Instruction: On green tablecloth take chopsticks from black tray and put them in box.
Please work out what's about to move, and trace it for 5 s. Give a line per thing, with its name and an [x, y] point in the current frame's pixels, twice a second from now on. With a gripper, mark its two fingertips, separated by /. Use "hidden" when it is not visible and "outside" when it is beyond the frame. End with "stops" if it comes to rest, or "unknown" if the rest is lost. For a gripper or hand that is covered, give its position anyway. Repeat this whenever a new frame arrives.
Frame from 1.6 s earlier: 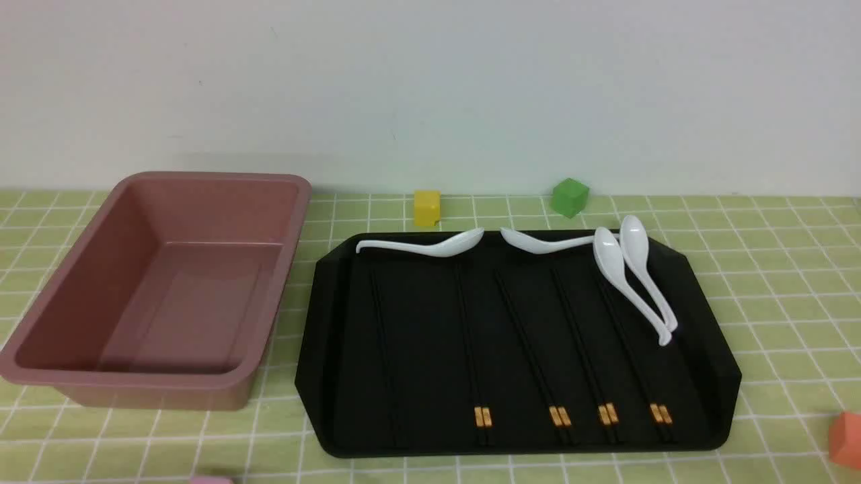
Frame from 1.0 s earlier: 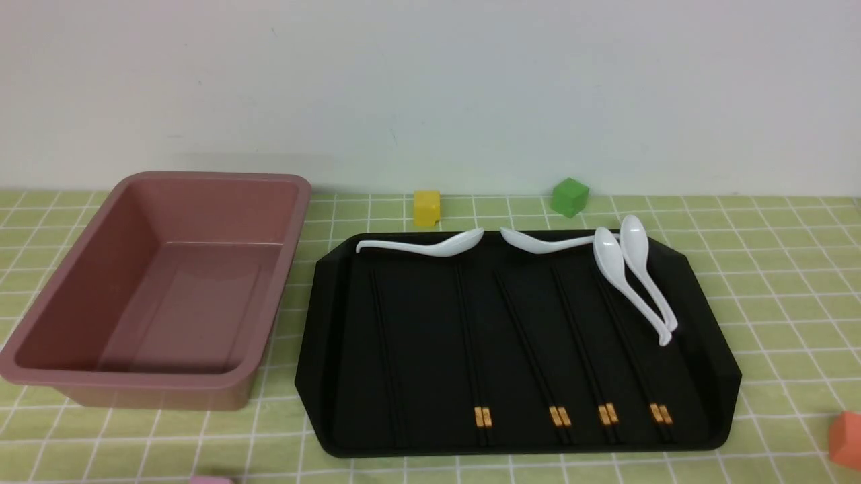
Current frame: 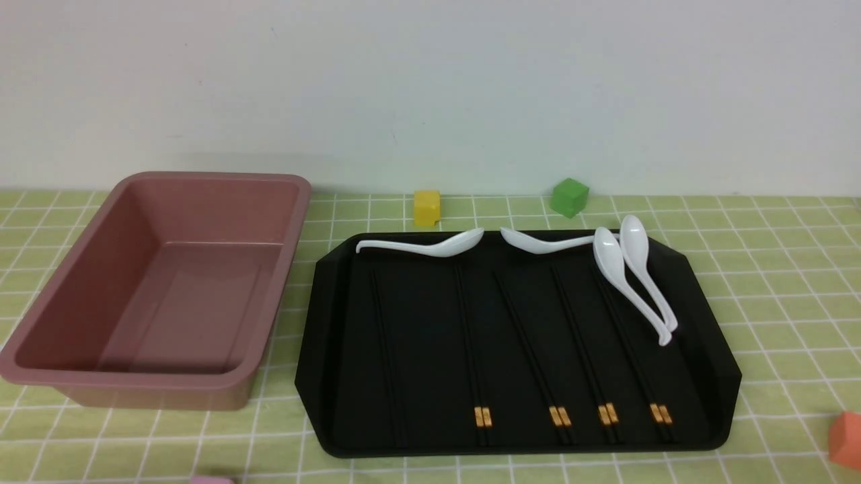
plain black chopstick pair: [387, 356] [387, 356] [387, 356] [387, 356] [387, 356] [387, 356] [387, 356] [387, 356] [389, 356] [353, 307] [261, 183]
robot's left gripper: outside outside outside [144, 469]/[144, 469] [206, 412]/[206, 412] [336, 424]/[354, 419] [384, 393]/[417, 385] [375, 399]/[407, 393] [376, 412]/[404, 408] [413, 387]/[424, 386] [262, 188]/[274, 184]

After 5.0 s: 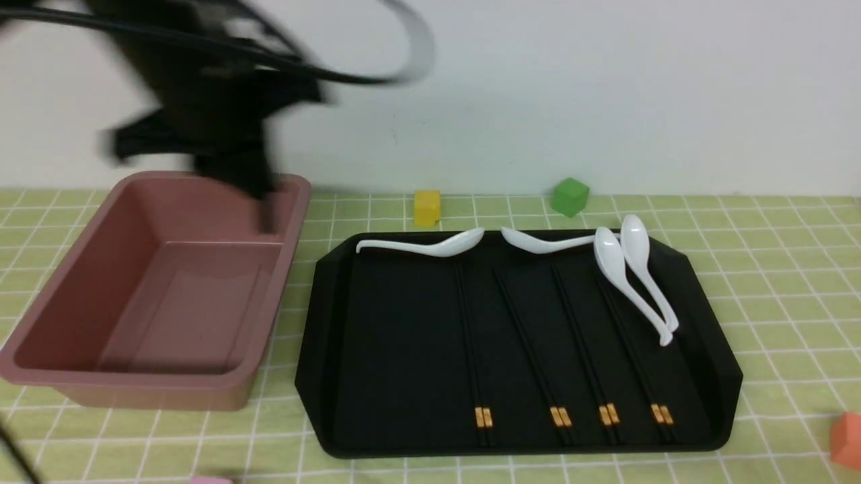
plain black chopstick pair: [261, 183] [210, 228] [159, 272] [151, 315] [175, 315] stops
robot's left gripper: [262, 188]/[274, 184] [96, 289]/[109, 285] [118, 301]/[130, 297] [133, 315]/[154, 308] [109, 281]/[118, 279] [46, 298]/[46, 298] [42, 416]/[42, 416] [32, 455]/[32, 455] outside outside outside

